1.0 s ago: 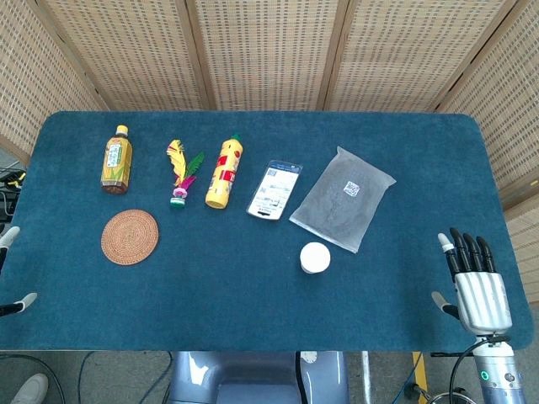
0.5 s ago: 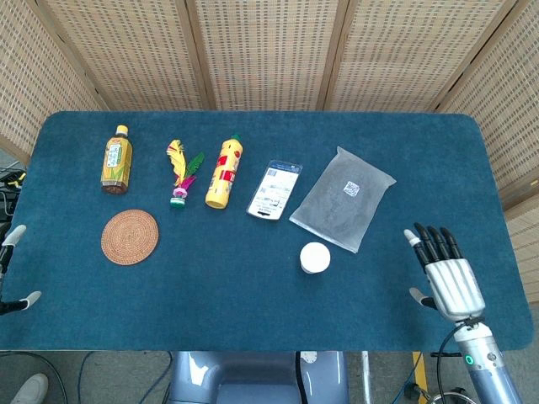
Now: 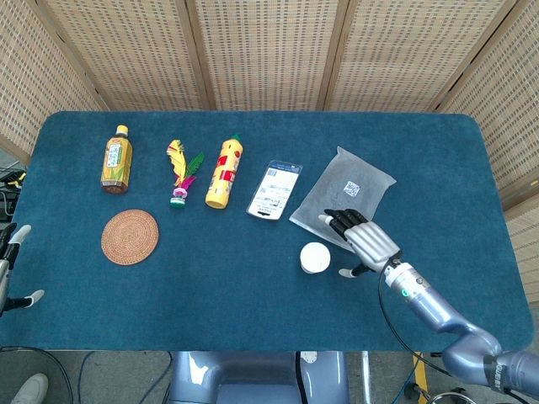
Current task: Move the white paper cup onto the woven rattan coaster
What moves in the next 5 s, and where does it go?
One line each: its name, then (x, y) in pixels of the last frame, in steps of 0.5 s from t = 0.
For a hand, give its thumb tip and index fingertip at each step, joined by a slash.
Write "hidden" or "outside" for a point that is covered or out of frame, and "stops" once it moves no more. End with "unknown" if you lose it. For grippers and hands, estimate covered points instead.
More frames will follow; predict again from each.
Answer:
white paper cup: (315, 258) (315, 258) (301, 264) (256, 247) (216, 253) (216, 254) (216, 254) (216, 254) (216, 254) (217, 255) (213, 253)
left robot hand: (42, 292)/(29, 226) (45, 291)/(32, 226) (45, 291)/(33, 226) (48, 291)/(38, 226) (54, 291)/(46, 227) (56, 293)/(50, 228) (75, 293)/(76, 230) (152, 267)/(176, 212) (191, 274)/(225, 228) (209, 274)/(239, 239) (207, 268)/(227, 239)
right robot hand: (341, 272)/(320, 217) (320, 279)/(297, 234) (298, 275)/(285, 247) (254, 257)/(240, 233) (213, 263)/(200, 238) (214, 268)/(184, 220) (304, 241)/(272, 198) (414, 268)/(407, 211) (429, 274)/(433, 215) (436, 275)/(446, 215) (436, 275)/(447, 214)

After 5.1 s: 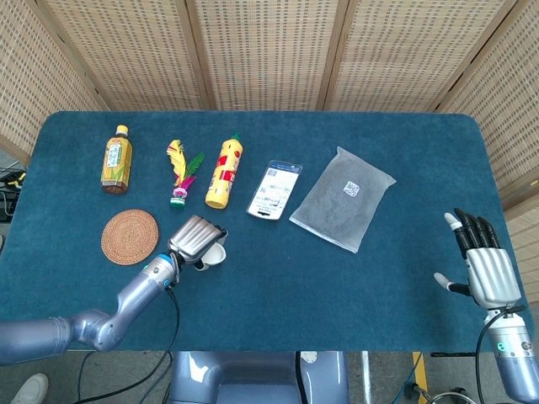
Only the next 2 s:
white paper cup: (211, 252) (137, 226) (109, 234) (119, 226) (118, 226)
left robot hand: (206, 267)/(224, 238) (136, 239)/(145, 207) (111, 246)/(113, 216) (119, 241)/(125, 211) (93, 233)/(100, 176)
right robot hand: (435, 275)/(446, 215) (430, 279)/(437, 219) (420, 281)/(424, 221) (425, 280)/(431, 221) (422, 281)/(426, 221)

